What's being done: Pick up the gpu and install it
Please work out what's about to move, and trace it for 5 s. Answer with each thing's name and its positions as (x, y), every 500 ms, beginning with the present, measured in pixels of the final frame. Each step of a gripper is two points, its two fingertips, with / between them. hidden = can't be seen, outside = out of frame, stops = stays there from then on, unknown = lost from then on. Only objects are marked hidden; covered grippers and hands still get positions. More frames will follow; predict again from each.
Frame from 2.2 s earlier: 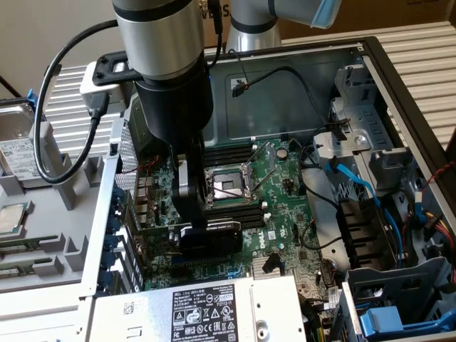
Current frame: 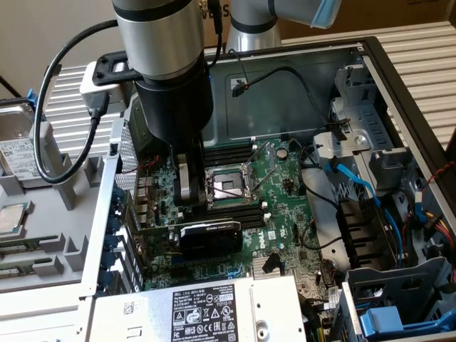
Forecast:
black two-finger gripper: (199, 217)/(199, 214) (198, 218)/(197, 214) (193, 219)/(192, 215) stops

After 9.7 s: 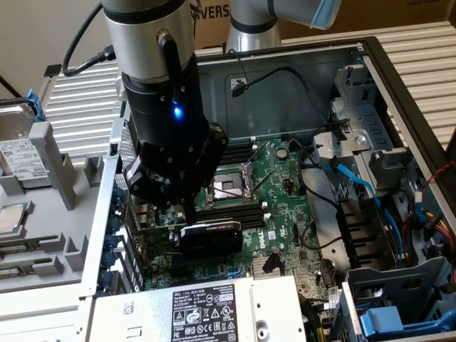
black two-finger gripper: (189, 222)/(193, 221) (188, 223)/(193, 222) (187, 224)/(192, 223) (187, 224)/(191, 224) (186, 224)/(190, 223) (185, 224)/(190, 223) (182, 222)/(187, 222) (179, 222)/(183, 222) stops

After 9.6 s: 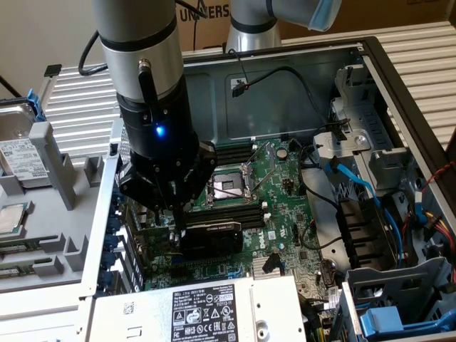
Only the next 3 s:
black two-finger gripper: (179, 229)/(183, 229) (178, 225)/(182, 224) (177, 220)/(181, 219) (176, 215)/(180, 214) stops

